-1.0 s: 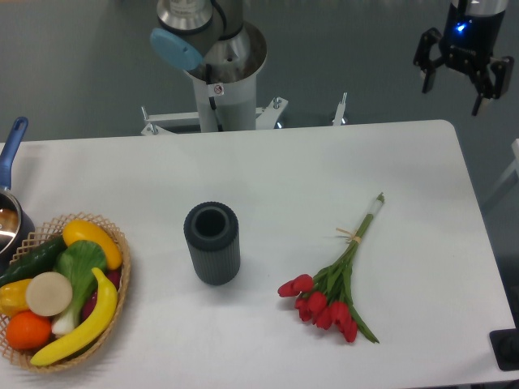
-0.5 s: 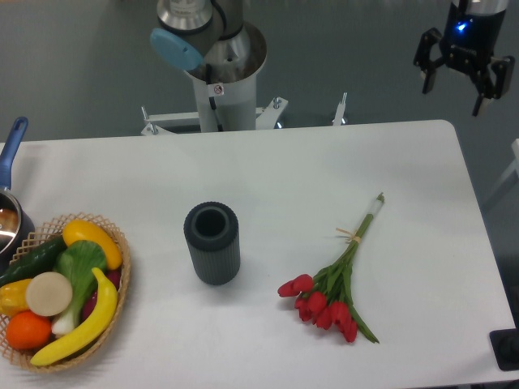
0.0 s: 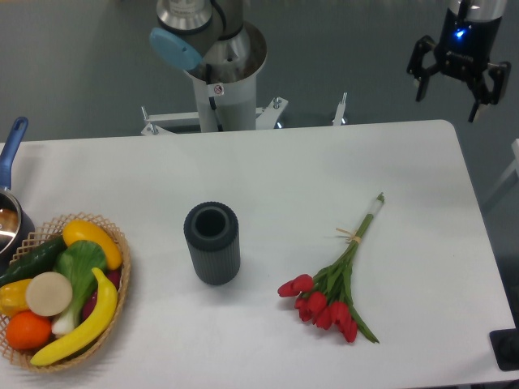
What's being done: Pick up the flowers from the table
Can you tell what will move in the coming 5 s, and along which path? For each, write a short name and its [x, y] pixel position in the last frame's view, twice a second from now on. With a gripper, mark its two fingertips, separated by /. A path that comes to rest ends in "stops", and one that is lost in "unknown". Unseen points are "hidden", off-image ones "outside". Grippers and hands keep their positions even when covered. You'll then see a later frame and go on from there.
gripper: [469, 119]/[420, 101] [444, 141]/[398, 120] [413, 188]/[369, 165] [398, 217]/[357, 193] [389, 240]/[349, 217] [380, 261]/[341, 239] [370, 273]/[332, 251] [362, 285]/[325, 262] [352, 284]/[315, 260] [350, 284]/[315, 261] [346, 283]/[317, 264]

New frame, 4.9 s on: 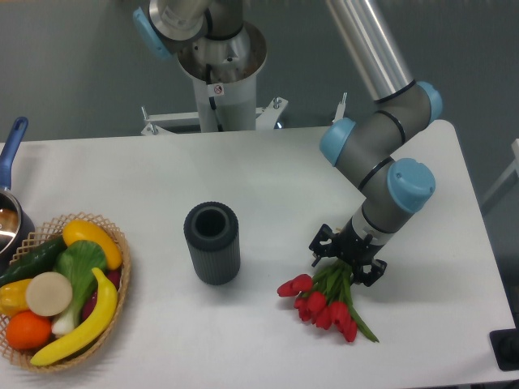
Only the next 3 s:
red tulip bouquet: [333, 281] [331, 280] [330, 279] [329, 279] [334, 278] [354, 275] [390, 262]
gripper: [347, 283]/[316, 263] [344, 281]/[320, 266] [339, 279]/[323, 268] [339, 278]/[324, 268] [343, 276]/[329, 267] [368, 265]/[351, 257] [400, 257]/[380, 249]

